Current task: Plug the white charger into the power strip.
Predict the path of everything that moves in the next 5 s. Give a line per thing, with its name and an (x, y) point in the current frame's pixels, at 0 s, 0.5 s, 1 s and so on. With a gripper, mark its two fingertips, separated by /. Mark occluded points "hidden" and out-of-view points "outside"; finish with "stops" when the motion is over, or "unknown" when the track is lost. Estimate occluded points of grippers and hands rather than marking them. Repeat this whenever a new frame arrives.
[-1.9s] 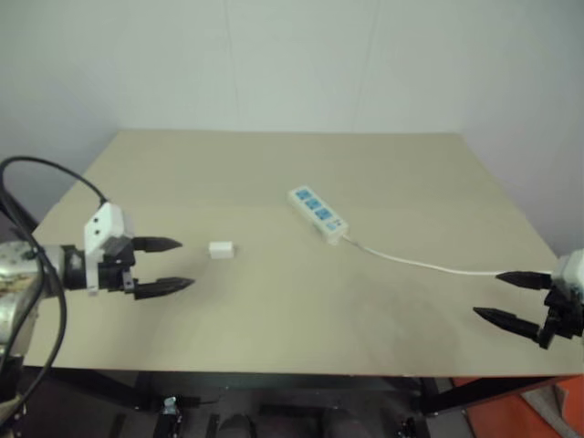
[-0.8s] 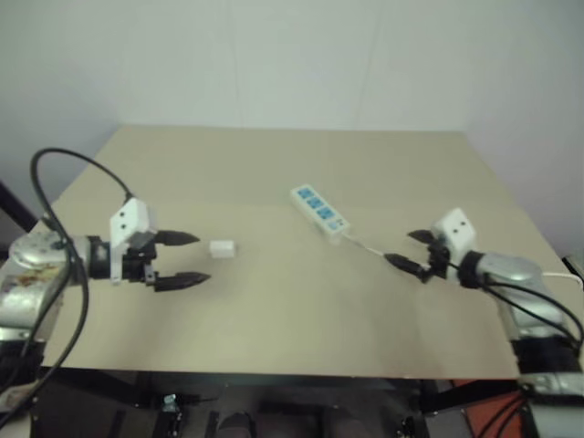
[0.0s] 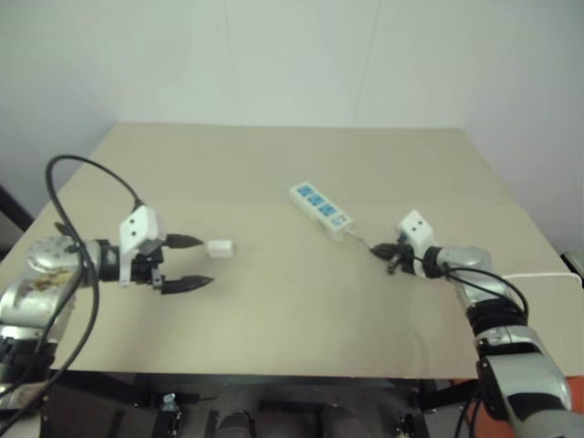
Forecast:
white power strip with blue sockets: (320, 211) (331, 243) (332, 244) (332, 245) (332, 245) (329, 246) (328, 246) (330, 248) (331, 249) (331, 252) (282, 277)
white charger: (222, 249) (222, 249) (222, 249) (222, 249) (222, 249) (222, 249) (222, 249) (222, 249) (222, 249) (247, 235) (263, 259)
left gripper: (204, 243)/(214, 279) (208, 241)/(218, 278) (214, 239)/(223, 276) (215, 242)/(224, 278) (217, 241)/(225, 277) (233, 214)/(240, 249) (234, 225)/(237, 257) (232, 235)/(236, 267) (231, 243)/(234, 257) (264, 225)/(264, 239) (276, 245)/(274, 255)
right gripper: (372, 247)/(370, 251) (391, 283)/(387, 287) (377, 255)/(353, 270) (367, 257)/(336, 272) (358, 253)/(329, 266) (354, 253)/(327, 265) (352, 253)/(327, 266) (355, 255)/(329, 268) (356, 255)/(329, 269) (356, 256)/(331, 272) (314, 265)/(303, 297)

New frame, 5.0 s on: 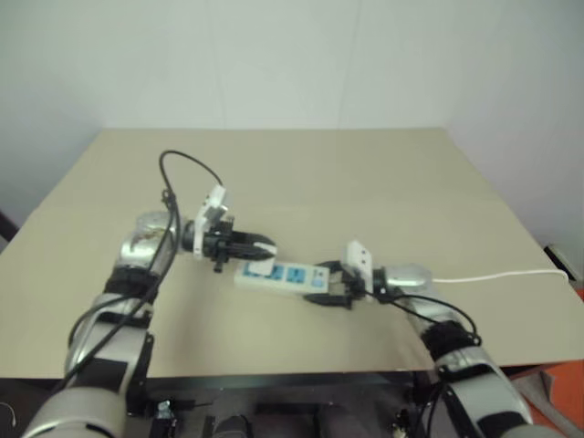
white power strip with blue sockets: (282, 277) (274, 282) (266, 286) (263, 287) (264, 287) (268, 287) stops
white charger: (263, 259) (269, 264) (276, 270) (279, 273) (280, 274) (281, 274) (283, 273) (283, 275) (284, 275) stops
left gripper: (276, 245)/(274, 255) (281, 250)/(279, 262) (287, 256)/(285, 268) (290, 259)/(289, 271) (291, 260)/(290, 272) (291, 259)/(291, 272) (294, 257)/(293, 270) (293, 260)/(293, 272) (294, 259)/(294, 272) (298, 261)/(297, 274) (298, 267)/(297, 280)
right gripper: (314, 265)/(303, 297) (306, 267)/(296, 300) (298, 270)/(289, 304) (295, 271)/(286, 306) (296, 271)/(288, 306) (298, 271)/(291, 306) (299, 271)/(291, 306) (300, 272)/(292, 306) stops

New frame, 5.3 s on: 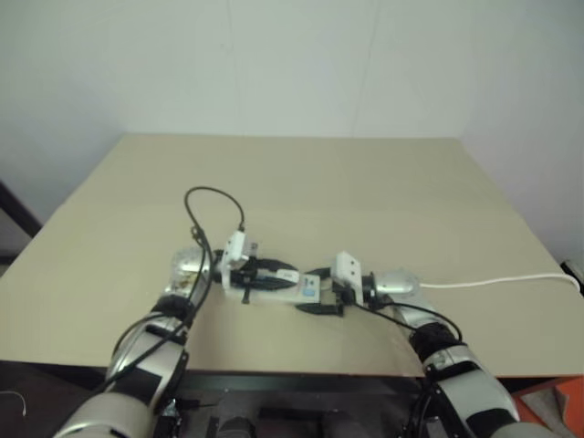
left gripper: (298, 271)/(297, 284) (298, 271)/(297, 286) (296, 273)/(295, 287) (285, 269)/(286, 293) (277, 268)/(276, 300) (280, 269)/(278, 298) (286, 269)/(287, 289) (290, 269)/(292, 285) (291, 270)/(293, 287) (290, 267)/(291, 291) (281, 262)/(279, 298)

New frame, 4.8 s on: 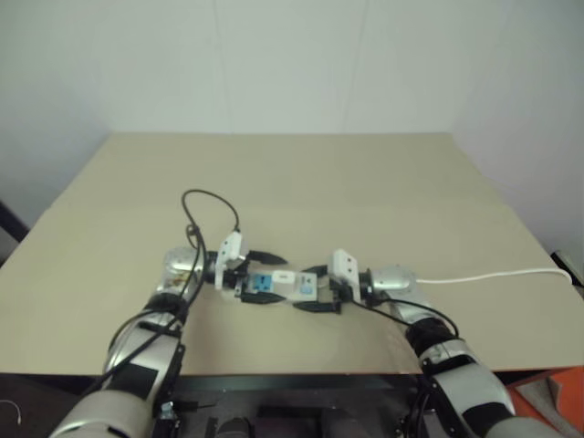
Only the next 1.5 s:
left gripper: (288, 263)/(287, 298) (260, 261)/(259, 297) (226, 258)/(226, 296) (198, 255)/(199, 295)
right gripper: (301, 271)/(292, 305) (332, 272)/(324, 308) (371, 273)/(365, 312) (402, 274)/(397, 315)

